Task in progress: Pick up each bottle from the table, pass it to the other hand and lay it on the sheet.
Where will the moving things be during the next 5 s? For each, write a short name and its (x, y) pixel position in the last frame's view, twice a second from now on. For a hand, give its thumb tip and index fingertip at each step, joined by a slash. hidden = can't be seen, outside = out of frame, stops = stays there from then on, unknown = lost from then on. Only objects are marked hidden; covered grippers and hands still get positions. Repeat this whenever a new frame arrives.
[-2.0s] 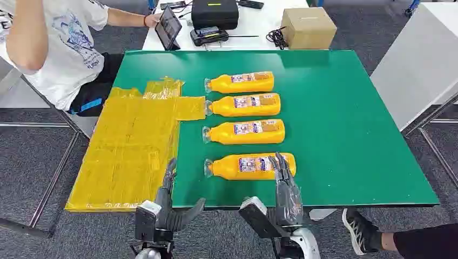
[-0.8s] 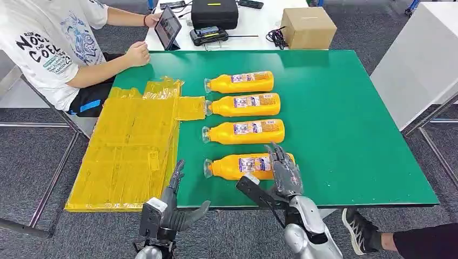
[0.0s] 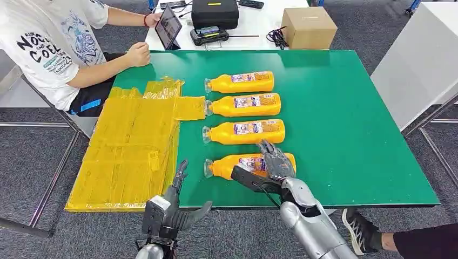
orange juice bottle: (252, 167) (252, 164) (253, 163) (253, 162) (253, 162) (253, 162) (252, 163) (246, 163) (241, 152) (240, 147) (239, 141)
left robot hand: (211, 202)/(187, 160) (212, 202)/(188, 160) (212, 202)/(189, 160) (213, 201)/(190, 160) (214, 201)/(191, 160) (214, 201)/(191, 160) (215, 201)/(192, 160) (215, 202)/(192, 162) (209, 204)/(185, 163) (209, 203)/(194, 159) (210, 202)/(203, 155)
right robot hand: (258, 180)/(258, 143) (259, 179)/(258, 141) (264, 179)/(260, 142) (272, 174)/(263, 138) (271, 173)/(264, 143) (270, 172)/(265, 145) (269, 173)/(263, 145) (264, 174)/(258, 147) (261, 173)/(261, 146) (255, 171)/(261, 141) (249, 169)/(262, 137)
human hand on the left: (145, 44)/(149, 50) (145, 44)/(149, 50) (145, 43)/(149, 50) (144, 41)/(147, 48) (141, 31)/(146, 38) (144, 31)/(148, 37) stops

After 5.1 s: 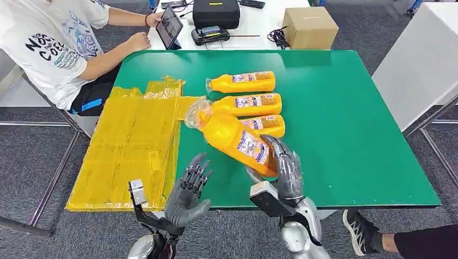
orange juice bottle: (238, 140) (213, 154) (191, 162) (185, 165) (180, 169) (175, 171) (174, 169) (164, 156) (149, 139) (153, 139) (131, 144)
left robot hand: (210, 202)/(205, 154) (213, 192)/(199, 154) (209, 187)/(195, 142) (203, 185)/(191, 144) (197, 183)/(187, 145) (192, 181)/(183, 149) (194, 178)/(184, 153) (185, 162)/(167, 145) (170, 143)/(142, 131) (159, 152)/(158, 123) (139, 158)/(145, 131)
right robot hand: (248, 169)/(262, 136) (222, 183)/(235, 150) (208, 191)/(213, 157) (204, 193)/(207, 158) (200, 195)/(201, 160) (196, 197)/(193, 160) (195, 200)/(193, 159) (210, 196)/(217, 146) (234, 188)/(246, 127) (239, 184)/(242, 122) (235, 185)/(230, 124)
human hand on the left: (146, 33)/(150, 39) (146, 33)/(150, 39) (146, 33)/(150, 39) (145, 33)/(149, 39) (145, 33)/(149, 39) (145, 33)/(148, 39) (145, 33)/(148, 39) (145, 33)/(148, 39) (144, 33)/(148, 39) (143, 33)/(147, 39) (160, 43)/(166, 50)

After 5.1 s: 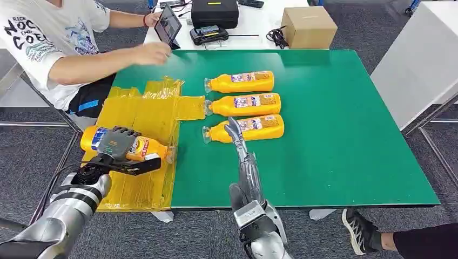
orange juice bottle: (245, 129) (255, 145) (258, 163) (258, 173) stops
orange juice bottle: (245, 105) (245, 105) (245, 105) (245, 105) (247, 116) (251, 136) (253, 141) stops
orange juice bottle: (241, 82) (241, 82) (241, 82) (241, 82) (241, 82) (241, 82) (241, 82) (243, 94) (247, 111) stops
left robot hand: (135, 159)/(140, 134) (133, 159)/(140, 134) (134, 157)/(140, 131) (137, 151)/(140, 127) (132, 135)/(124, 112) (98, 119)/(75, 90) (85, 128)/(52, 101) (127, 156)/(91, 128) (155, 165)/(118, 131) (166, 166)/(132, 130) (169, 165)/(136, 129)
right robot hand: (233, 185)/(227, 125) (229, 184)/(221, 125) (226, 184)/(218, 127) (223, 183)/(215, 129) (217, 183)/(209, 131) (212, 181)/(211, 135) (230, 176)/(240, 140) (260, 178)/(272, 148) (265, 180)/(274, 152) (265, 177)/(272, 146) (267, 177)/(270, 141)
human hand on the left: (165, 45)/(171, 52) (213, 129)/(223, 137) (223, 154)/(231, 166) (222, 135)/(229, 146) (217, 105)/(224, 110) (220, 127)/(226, 133) (217, 108)/(224, 115) (213, 83)/(219, 89) (198, 78)/(207, 86) (179, 55)/(190, 63) (182, 67)/(191, 75)

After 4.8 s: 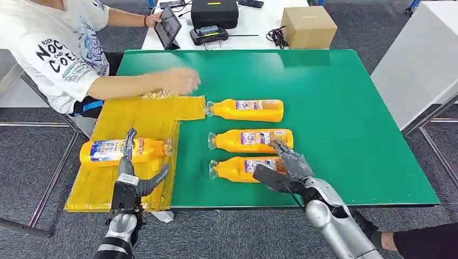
orange juice bottle: (253, 141) (253, 138) (253, 135) (253, 132) (253, 132) (253, 134) (258, 124) (255, 114) stops
orange juice bottle: (246, 110) (246, 110) (246, 110) (246, 110) (246, 110) (246, 110) (246, 103) (246, 96) stops
left robot hand: (167, 165)/(134, 129) (172, 164)/(139, 129) (176, 163)/(145, 128) (180, 162)/(150, 127) (181, 162)/(151, 127) (185, 162)/(155, 126) (186, 162)/(156, 125) (187, 162)/(157, 125) stops
right robot hand: (266, 179)/(270, 142) (269, 175)/(269, 138) (273, 171)/(268, 134) (276, 167)/(268, 129) (276, 165)/(266, 128) (272, 153)/(255, 117) (261, 170)/(248, 131) (257, 181)/(243, 141) (259, 182)/(246, 144) (264, 189)/(250, 152) (266, 190)/(253, 153)
human hand on the left: (190, 71)/(200, 79) (170, 62)/(177, 69) (150, 52)/(155, 60) (130, 43)/(133, 50) (135, 41)/(137, 48) (214, 99)/(222, 117) (218, 97)/(227, 113) (211, 81)/(219, 95) (185, 54)/(196, 63) (143, 43)/(147, 50) (142, 48)/(146, 55)

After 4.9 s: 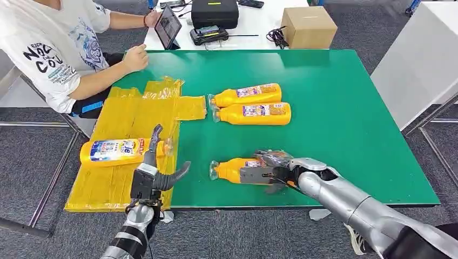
orange juice bottle: (125, 152) (128, 124) (132, 97) (134, 85) stops
orange juice bottle: (258, 172) (247, 162) (235, 153) (269, 142) (266, 150) (211, 165) (186, 170) (182, 170) (179, 171) (176, 171) (170, 164)
left robot hand: (189, 162)/(160, 125) (188, 165)/(159, 128) (187, 168)/(157, 131) (190, 171)/(167, 135) (198, 185)/(192, 141) (207, 191)/(193, 150) (204, 183)/(193, 142) (200, 179)/(190, 145) (195, 175)/(186, 147) (192, 172)/(183, 147) (189, 164)/(178, 140)
right robot hand: (268, 191)/(254, 154) (258, 184)/(250, 148) (249, 178)/(246, 142) (266, 165)/(287, 137) (258, 172)/(286, 146) (211, 190)/(228, 157) (200, 200)/(202, 159) (195, 200)/(200, 159) (191, 200)/(198, 160) (188, 200)/(200, 156) (189, 195)/(208, 148)
human hand on the left: (145, 45)/(147, 53) (133, 58)/(139, 65) (121, 71)/(131, 76) (108, 57)/(117, 61) (114, 72)/(111, 80) (115, 72)/(112, 80) (116, 72)/(112, 80) (114, 69)/(112, 77) (112, 67)/(113, 75) (98, 44)/(106, 56) (217, 98)/(220, 110)

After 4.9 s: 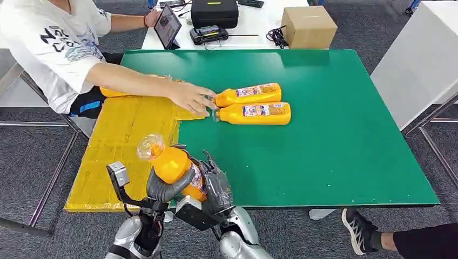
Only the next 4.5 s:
orange juice bottle: (175, 170) (149, 142) (144, 134) (129, 139) (118, 144) (122, 147) (126, 151) (130, 154) (129, 157) (125, 158)
orange juice bottle: (254, 114) (258, 115) (266, 162) (264, 164) stops
left robot hand: (193, 170)/(185, 146) (170, 139)/(150, 117) (165, 143)/(152, 112) (151, 151)/(149, 123) (140, 158)/(146, 133) (142, 159)/(148, 134) (144, 160)/(149, 135) (148, 161)/(151, 136) (147, 165)/(151, 137) (143, 152)/(127, 117)
right robot hand: (186, 199)/(203, 154) (200, 180)/(231, 126) (218, 180)/(235, 120) (214, 179)/(227, 118) (210, 178)/(219, 117) (207, 179)/(213, 120) (204, 180)/(207, 123) (201, 180)/(202, 125) (198, 181)/(199, 128) (196, 180)/(198, 129)
human hand on the left: (215, 94)/(218, 107) (228, 113)/(232, 122) (229, 154)/(235, 166) (222, 110)/(227, 122) (209, 77)/(213, 88) (167, 81)/(170, 90) (126, 85)/(127, 92) (104, 89)/(104, 94) (105, 89)/(105, 95) (101, 87)/(102, 93)

